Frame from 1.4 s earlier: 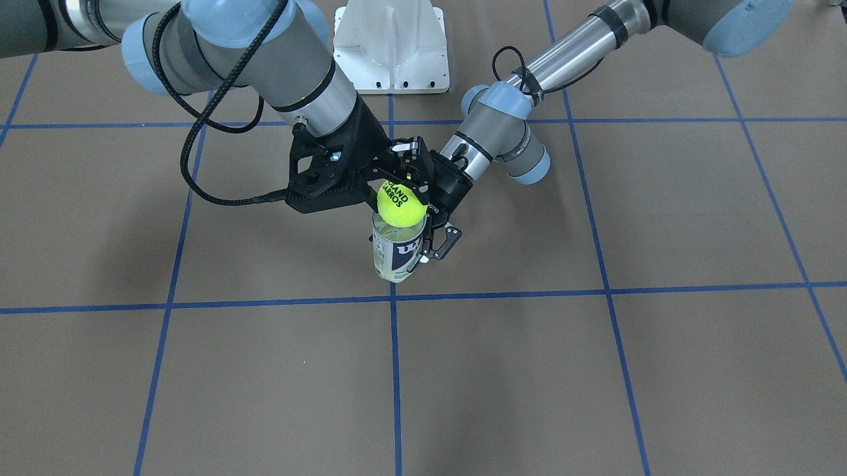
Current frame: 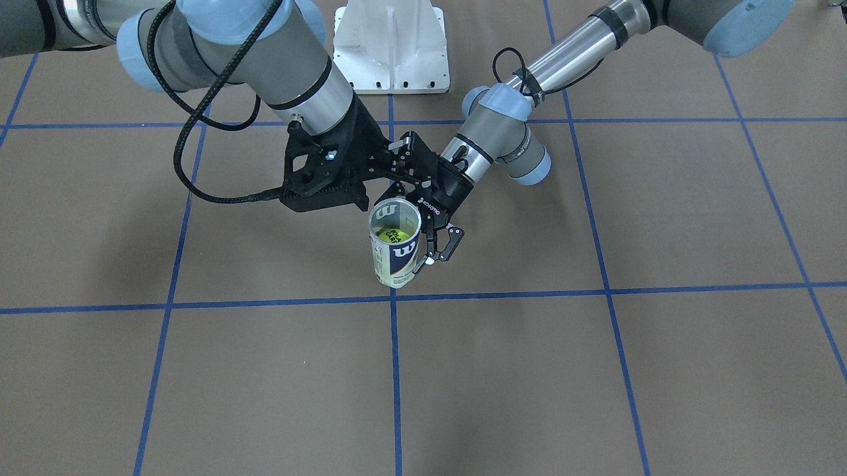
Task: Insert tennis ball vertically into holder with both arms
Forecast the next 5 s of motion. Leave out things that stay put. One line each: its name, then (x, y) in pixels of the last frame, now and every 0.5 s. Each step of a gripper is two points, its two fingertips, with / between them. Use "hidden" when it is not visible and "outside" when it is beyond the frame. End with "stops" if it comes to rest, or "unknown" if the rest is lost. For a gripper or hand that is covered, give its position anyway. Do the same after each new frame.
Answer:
robot's left gripper: (413, 271)/(375, 239) (410, 268)/(373, 237) (407, 266)/(370, 234) (412, 261)/(374, 230) (427, 257)/(389, 226) (449, 241)/(412, 210) (502, 225)/(460, 196) (602, 256)/(548, 243) (722, 270)/(660, 264) outside/(821, 236) outside
robot's right gripper: (429, 200)/(371, 210) (427, 200)/(368, 210) (426, 201)/(367, 210) (425, 202)/(366, 210) (410, 196)/(349, 205) (352, 201)/(292, 210) (228, 234)/(170, 244) (93, 257)/(31, 270) outside outside outside

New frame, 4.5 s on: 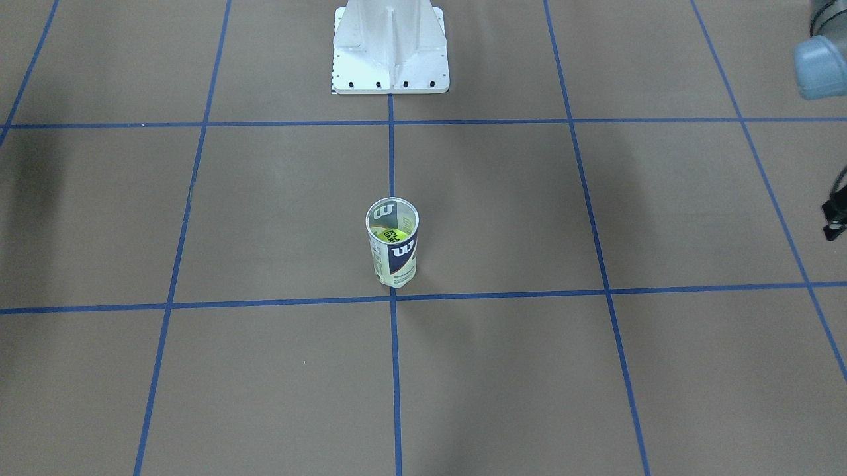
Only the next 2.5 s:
robot's left gripper: outside/(829, 235) outside outside outside outside outside

